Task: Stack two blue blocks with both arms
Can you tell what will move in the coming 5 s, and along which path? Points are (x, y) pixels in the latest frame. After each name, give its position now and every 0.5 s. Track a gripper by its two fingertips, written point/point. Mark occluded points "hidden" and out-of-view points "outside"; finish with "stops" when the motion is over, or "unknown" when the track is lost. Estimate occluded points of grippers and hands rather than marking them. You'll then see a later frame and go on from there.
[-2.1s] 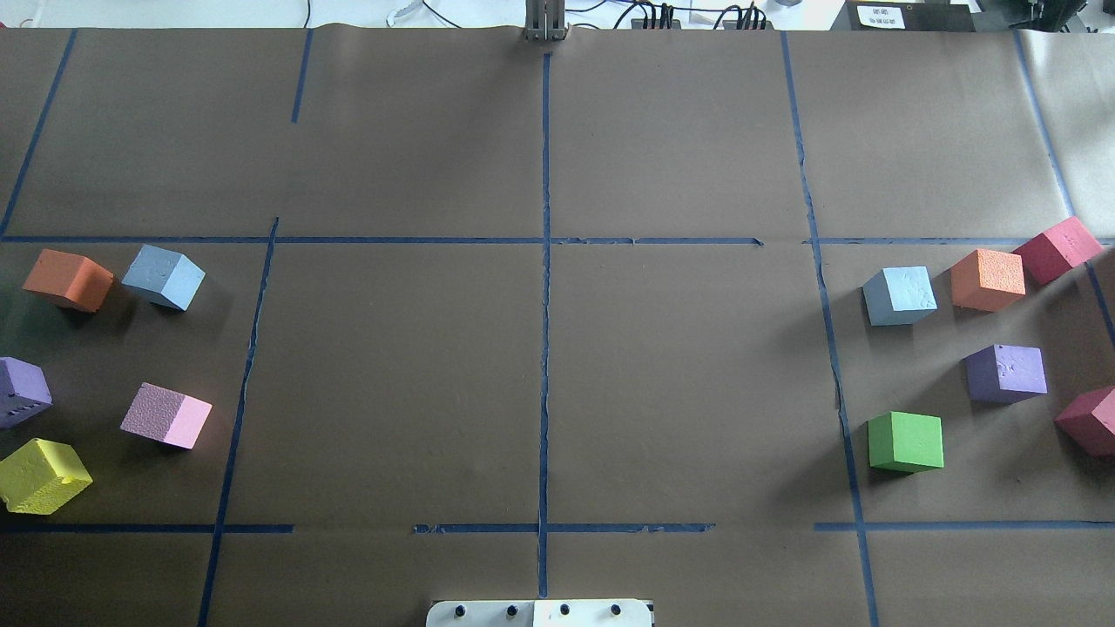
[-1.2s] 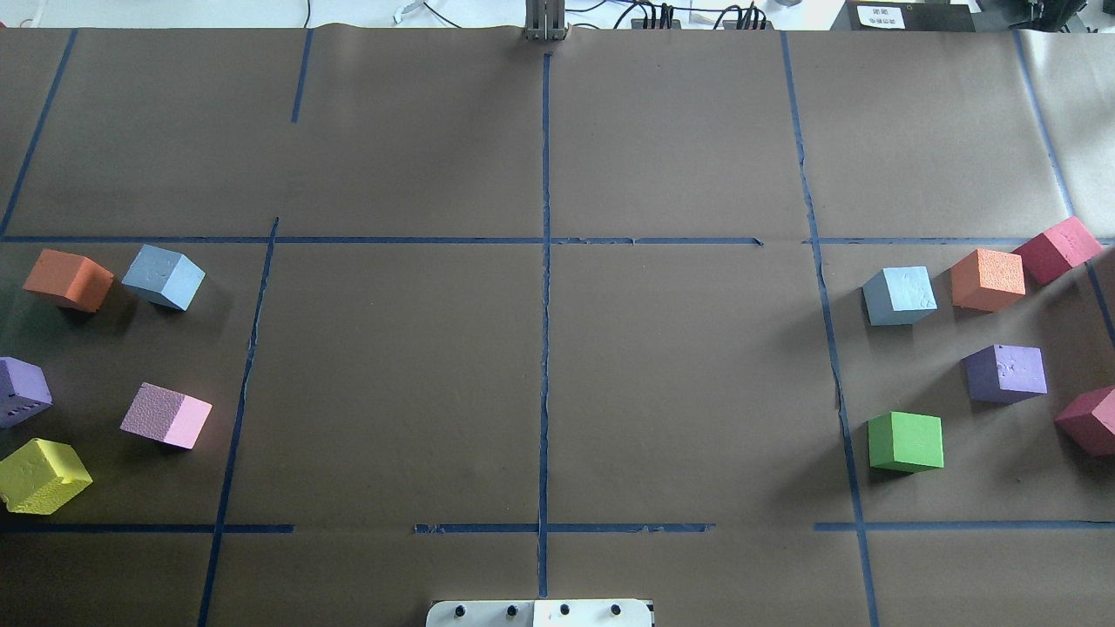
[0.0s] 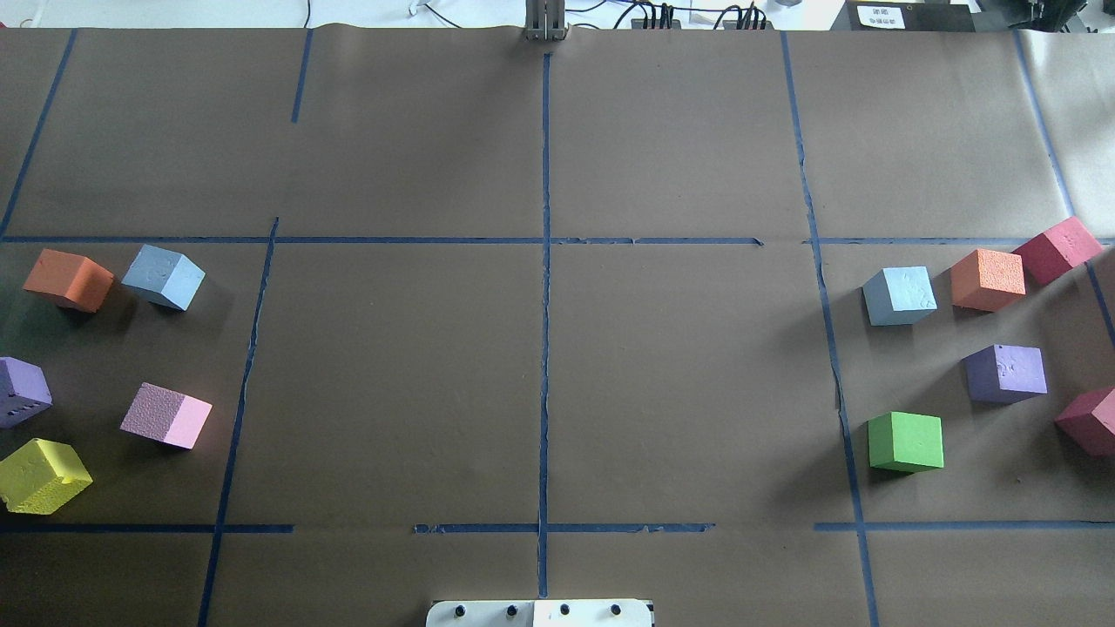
light blue block: (899, 296) (899, 296) (899, 296) (899, 296) (899, 296) (899, 296) (872, 285) (814, 262) (694, 263) (586, 305) (542, 326)
robot's right gripper: outside (1022, 228)/(1086, 226) (919, 264)/(982, 261) (891, 279)/(952, 274) (879, 293)/(939, 288) (873, 301)/(933, 296) (873, 298)/(912, 294) (829, 261)/(864, 258) (675, 259)/(714, 259) (538, 305)/(576, 308) (528, 323)/(565, 326)

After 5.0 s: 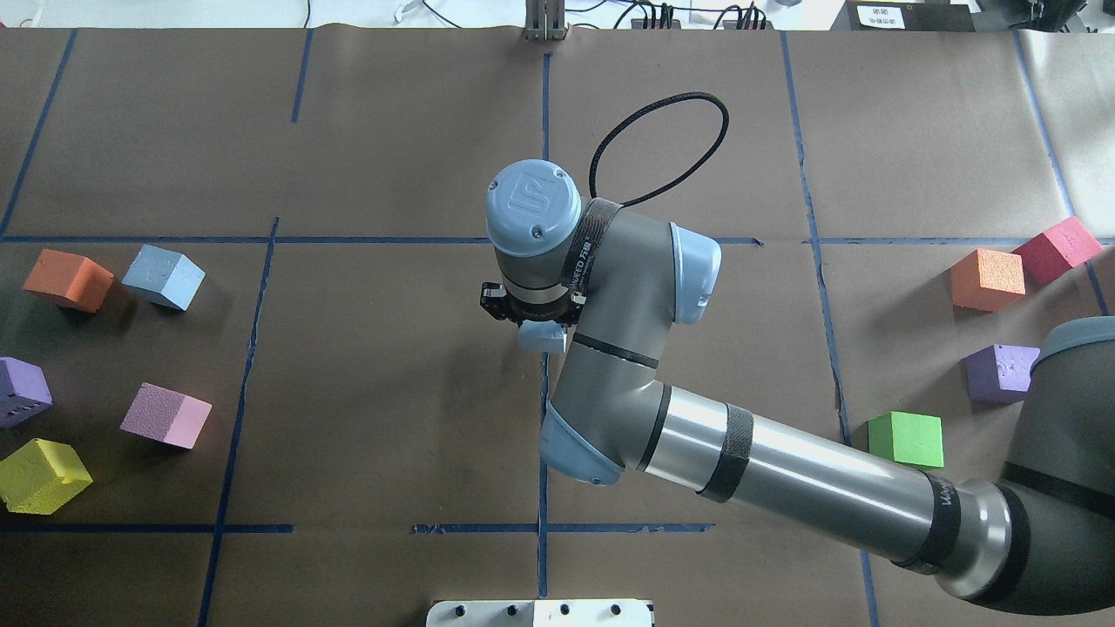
robot's left gripper: outside outside outside outside (20, 204)/(82, 217) (88, 222)/(149, 237) (114, 242)/(172, 254) (127, 261)/(184, 274) (136, 275)/(193, 289) (145, 281)/(184, 291) (155, 269)/(190, 276)
robot's right gripper: (527, 322)/(564, 325) (530, 328)/(569, 330) (510, 323)/(574, 325) (508, 297)/(574, 301) (562, 257)/(632, 261) (652, 223)/(729, 223) (736, 186)/(818, 183) (789, 155)/(873, 154) (834, 133)/(920, 131) (909, 131)/(993, 122) (1056, 152)/outside

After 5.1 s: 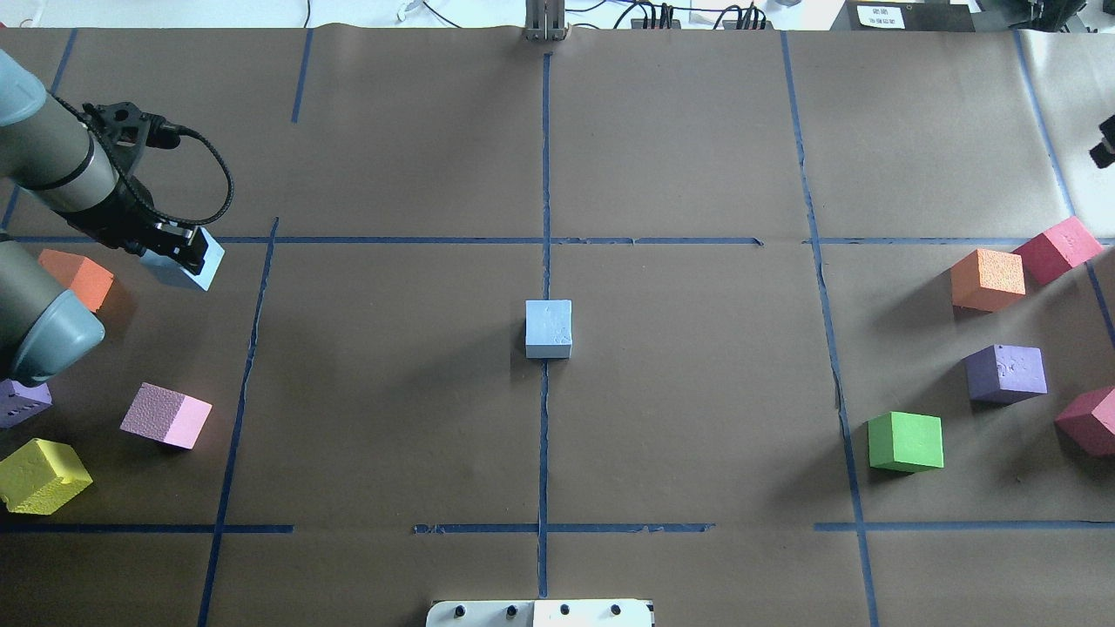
light blue block: (183, 258) (300, 255) (409, 259) (484, 284) (529, 306) (543, 312) (548, 316) stops
robot's left gripper: (164, 260)/(201, 268) (264, 246)/(305, 248) (391, 259)/(433, 259) (475, 293)/(516, 294) (516, 311)/(555, 312) (525, 315)/(564, 316) (528, 318)/(566, 319) (529, 315)/(575, 316) (515, 310)/(585, 311) (495, 274)/(568, 271) (342, 228)/(420, 231)
robot's right gripper: (1099, 161)/outside outside outside outside outside outside outside outside outside outside outside

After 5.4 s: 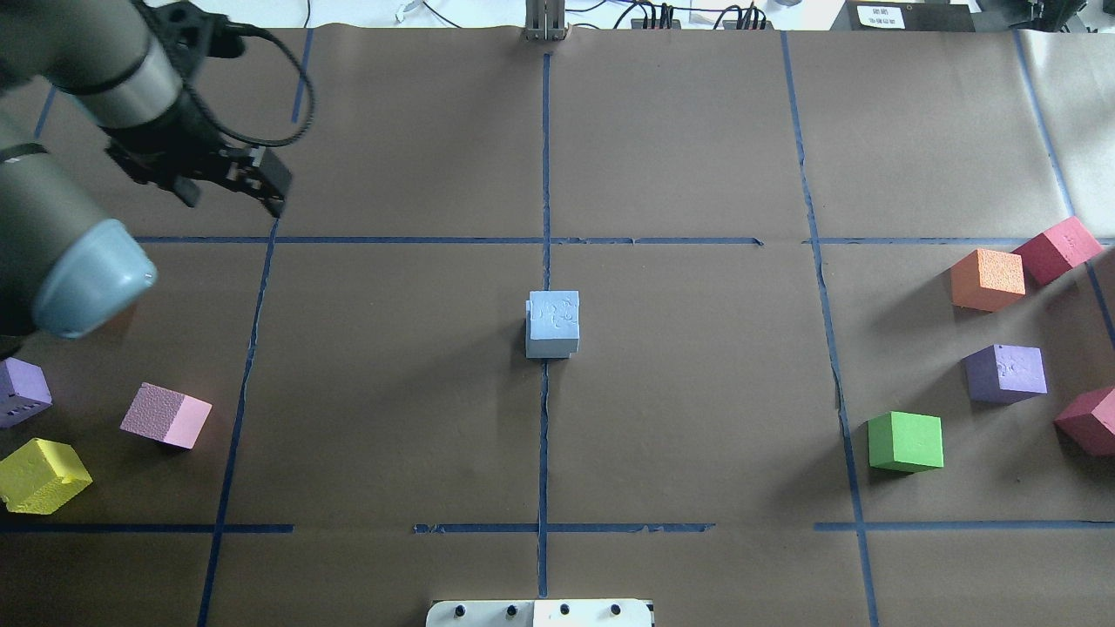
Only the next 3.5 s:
robot's left gripper: (136, 190)/(213, 202) outside outside outside outside outside stops

